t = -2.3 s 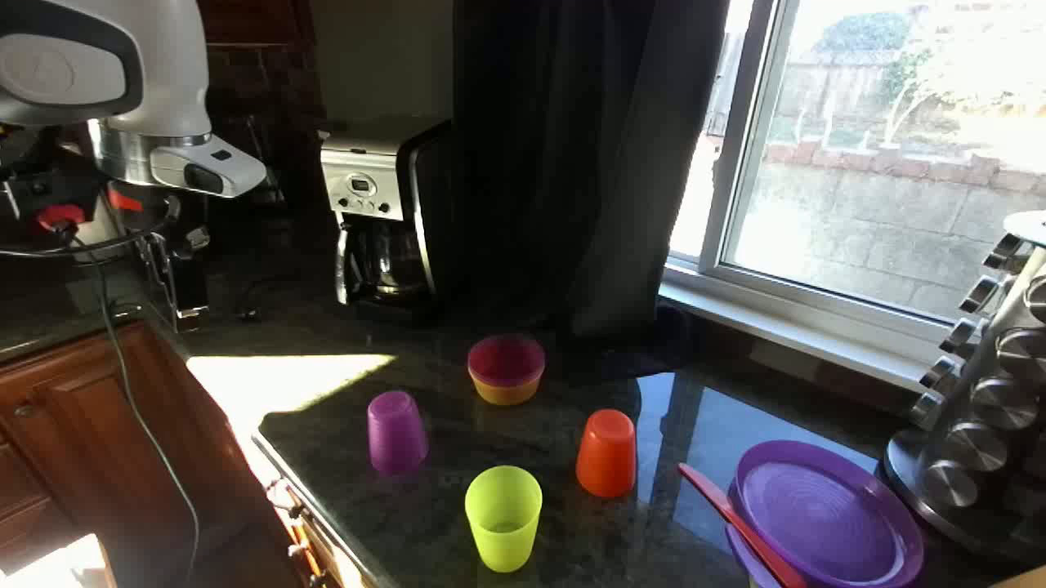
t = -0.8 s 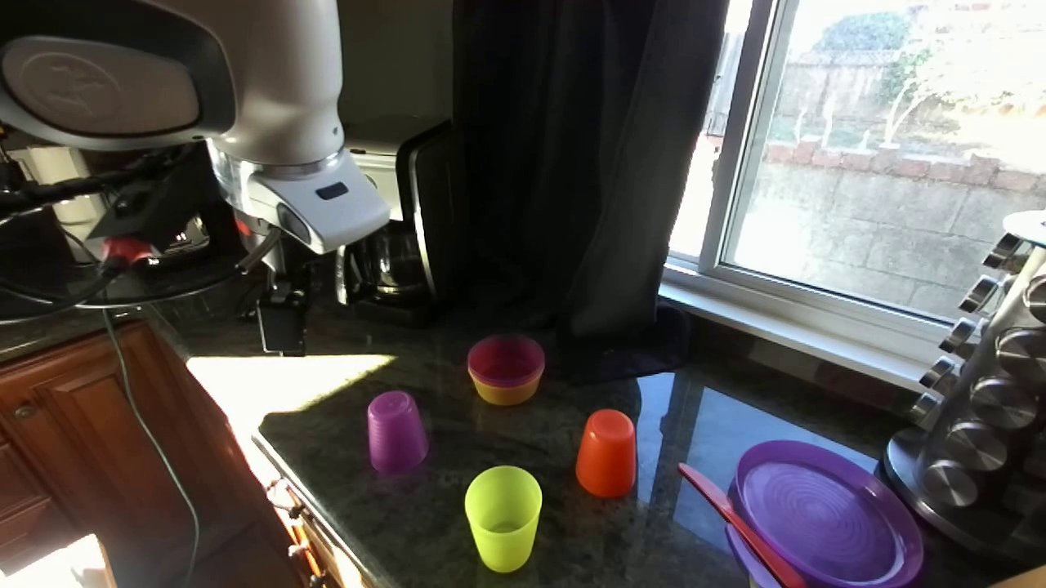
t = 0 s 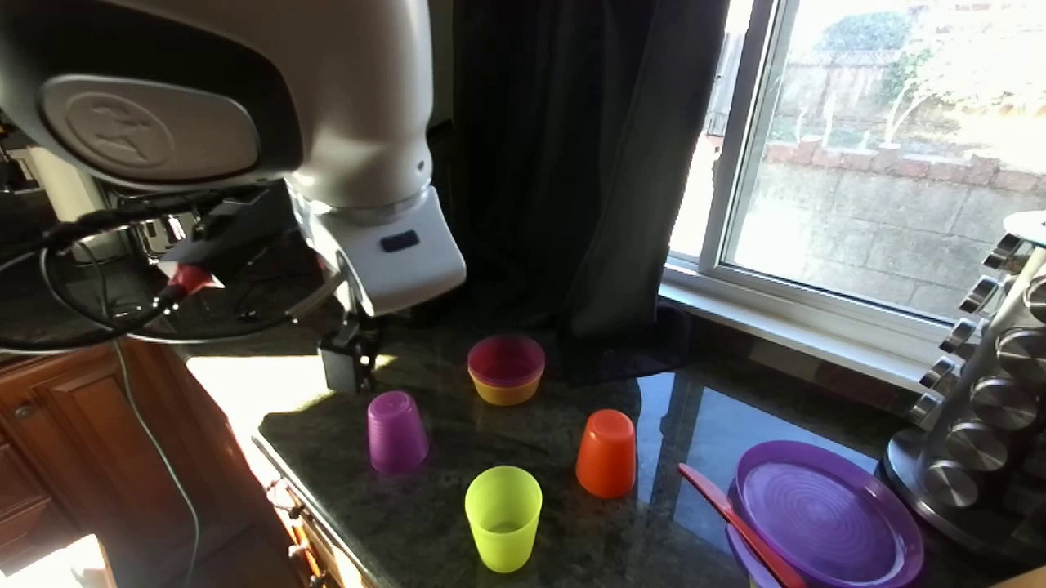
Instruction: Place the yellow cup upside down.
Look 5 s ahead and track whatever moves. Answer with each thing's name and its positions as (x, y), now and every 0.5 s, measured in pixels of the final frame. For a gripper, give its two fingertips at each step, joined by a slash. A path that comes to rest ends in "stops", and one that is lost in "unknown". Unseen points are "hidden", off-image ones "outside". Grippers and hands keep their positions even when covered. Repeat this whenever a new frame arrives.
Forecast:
gripper: (368, 389)/(402, 319) (443, 449)/(490, 370) (493, 519)/(531, 435) (508, 571)/(542, 482) (516, 570)/(552, 486) (515, 577)/(551, 500) (492, 566)/(533, 494) (489, 567)/(532, 499) (485, 566)/(527, 501) (483, 556)/(525, 494) (478, 543)/(518, 488)

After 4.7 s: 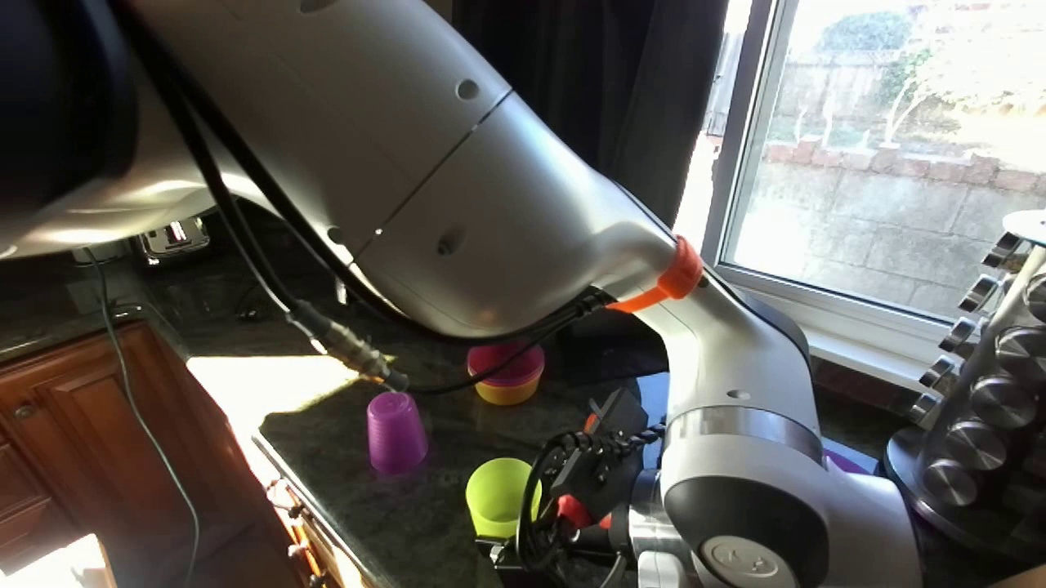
yellow plastic cup: (503, 508) (506, 493) (517, 462) (525, 444) (532, 436) (553, 434) (586, 427) (593, 418) (596, 409) (600, 389) (594, 375)
gripper: (480, 548)/(522, 489) (478, 530)/(510, 487) (489, 506)/(520, 465) (510, 472)/(541, 434) (519, 464)/(549, 422) (535, 466)/(564, 419) (577, 465)/(597, 412) (598, 448)/(608, 394) (597, 444)/(607, 391) (615, 419)/(619, 368) (603, 404)/(608, 357)

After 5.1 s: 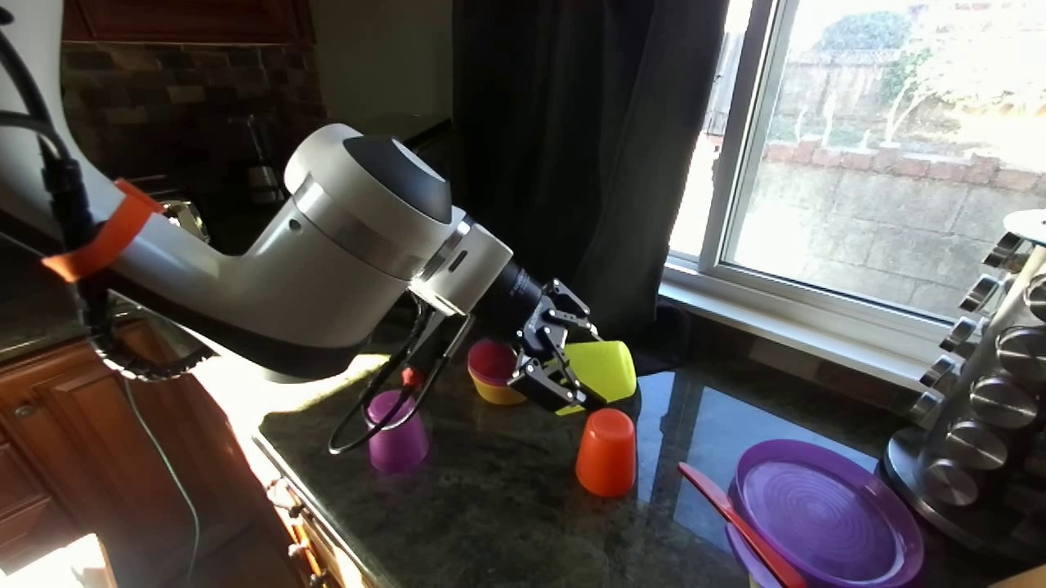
yellow plastic cup: (592, 374) (583, 376) (577, 387) (576, 392) (567, 387) (566, 384) stops
gripper: (601, 403)/(606, 356) (590, 402)/(594, 357) (588, 412)/(592, 368) (586, 409)/(594, 372) (575, 402)/(586, 366) (574, 399)/(586, 362) (572, 397)/(585, 361) (568, 378)/(581, 344) (568, 388)/(582, 354) stops

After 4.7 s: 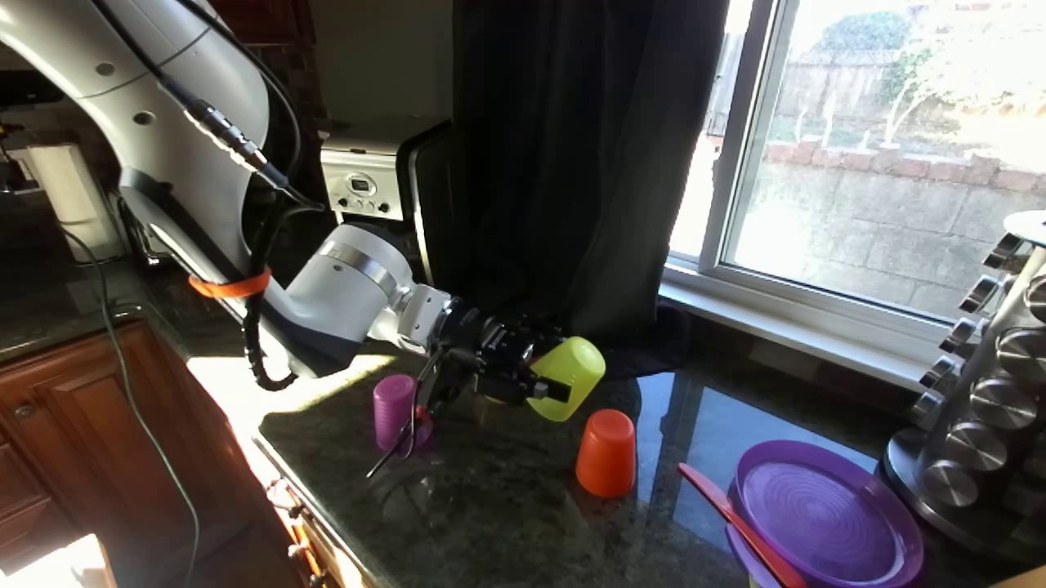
yellow plastic cup: (564, 379) (562, 375) (556, 387) (543, 404) (545, 412) (548, 419) (551, 426) (556, 420) (538, 440) (519, 465) (515, 472)
gripper: (572, 389)/(585, 356) (570, 383)/(584, 351) (561, 397)/(578, 365) (546, 416)/(569, 383) (544, 437)/(572, 403) (546, 448)/(575, 415) (554, 437)/(580, 405) (559, 425)/(582, 394) (555, 425)/(581, 388) (555, 403)/(581, 365) (560, 379)/(582, 342)

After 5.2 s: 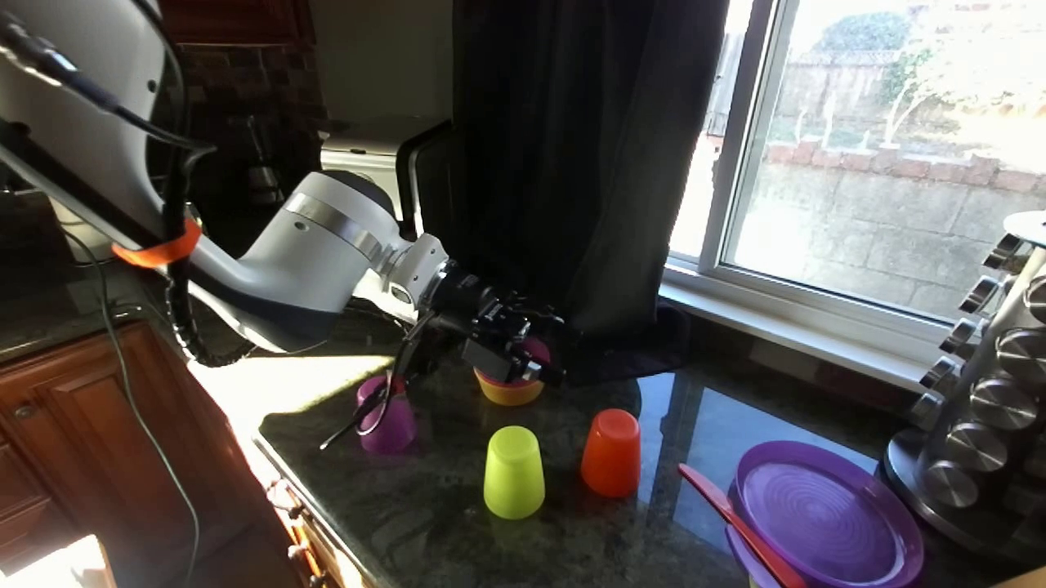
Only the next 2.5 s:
gripper: (565, 373)/(579, 337) (576, 370)/(570, 331) (579, 418)/(555, 380) (576, 412)/(535, 379) (552, 396)/(505, 360) (552, 393)/(504, 357)

